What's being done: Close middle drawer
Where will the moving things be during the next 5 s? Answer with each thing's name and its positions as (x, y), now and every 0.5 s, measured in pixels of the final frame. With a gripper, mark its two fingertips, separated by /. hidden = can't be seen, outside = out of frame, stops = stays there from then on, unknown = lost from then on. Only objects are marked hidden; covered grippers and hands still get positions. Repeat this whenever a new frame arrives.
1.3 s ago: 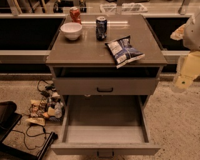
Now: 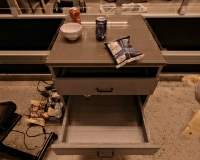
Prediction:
robot gripper: (182, 79)/(183, 137) (175, 106)/(176, 144) (167, 132)/(168, 150) (160, 151)/(162, 155) (157, 152)/(159, 157) (154, 157)/(156, 159) outside outside outside (117, 158)/(119, 159) (117, 158)/(118, 159)

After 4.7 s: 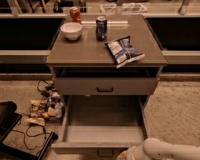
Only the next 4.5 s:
grey drawer with black handle: (105, 126) (105, 122) (105, 121) (105, 116) (105, 108) (105, 107) (105, 104) stops
robot gripper: (117, 158)/(119, 159) (116, 157)/(118, 159) (116, 151)/(118, 155) (117, 145)/(119, 149) (119, 134)/(120, 138) (119, 130)/(120, 134) (120, 121)/(121, 124) (119, 123)/(120, 126) (123, 128)/(125, 131) (135, 140)/(137, 144)

